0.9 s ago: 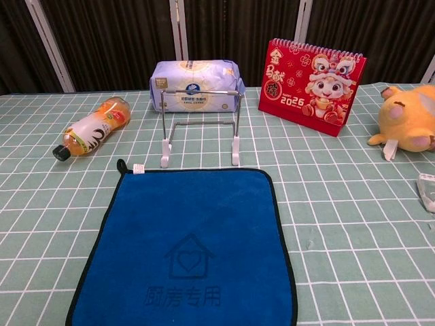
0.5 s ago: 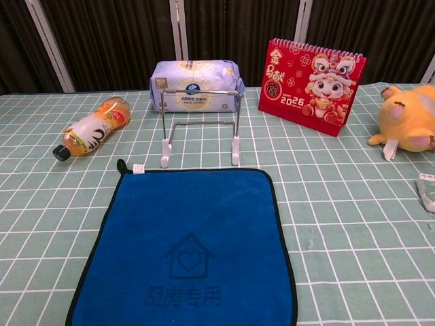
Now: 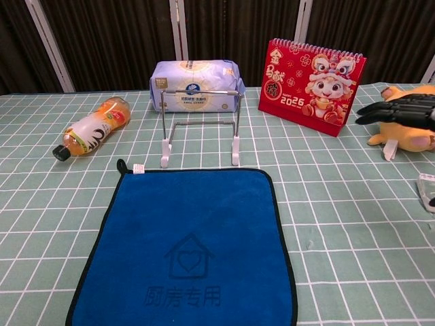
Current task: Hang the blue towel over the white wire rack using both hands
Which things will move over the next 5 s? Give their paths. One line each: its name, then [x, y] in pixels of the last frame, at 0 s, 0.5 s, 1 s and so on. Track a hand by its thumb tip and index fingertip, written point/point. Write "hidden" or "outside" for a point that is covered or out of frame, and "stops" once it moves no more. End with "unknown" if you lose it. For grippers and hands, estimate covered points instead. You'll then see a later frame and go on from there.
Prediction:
left robot hand: outside outside outside outside outside outside outside outside [45, 202]/[67, 175] [70, 218]/[92, 192] [91, 233]/[111, 207]
right robot hand: [430, 203]/[356, 122] [315, 234]/[251, 189] [287, 236]/[225, 194] [281, 239]/[219, 198] [288, 239]/[225, 201] [278, 236]/[219, 200] [264, 228]/[234, 214] [256, 220]/[245, 221] [249, 219]/[239, 219] [246, 218]/[234, 218] [245, 217]/[234, 217]

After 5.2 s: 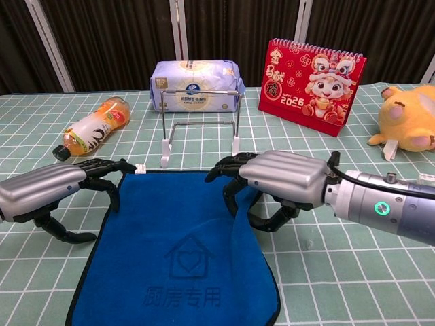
blue towel: [181, 246] [183, 245] [184, 235] [185, 187] [184, 119] [189, 70] [195, 72] [204, 100] [202, 108] [196, 119] [190, 126]
left robot hand: [95, 237]/[116, 211] [112, 232]/[131, 217] [111, 203]/[122, 203] [100, 145]/[112, 141] [101, 72]/[111, 63] [110, 24]/[115, 11] [118, 37]/[124, 24] [131, 73]/[138, 63] [128, 84]/[135, 76] [124, 93]/[134, 63] [104, 101]/[117, 40]
right robot hand: [246, 217]/[235, 217] [247, 215]/[236, 215] [251, 199]/[239, 197] [254, 138]/[237, 130] [255, 63]/[238, 56] [254, 13]/[242, 2] [265, 33]/[254, 20] [270, 63]/[260, 52] [268, 72]/[258, 60] [266, 85]/[251, 51] [271, 90]/[254, 30]

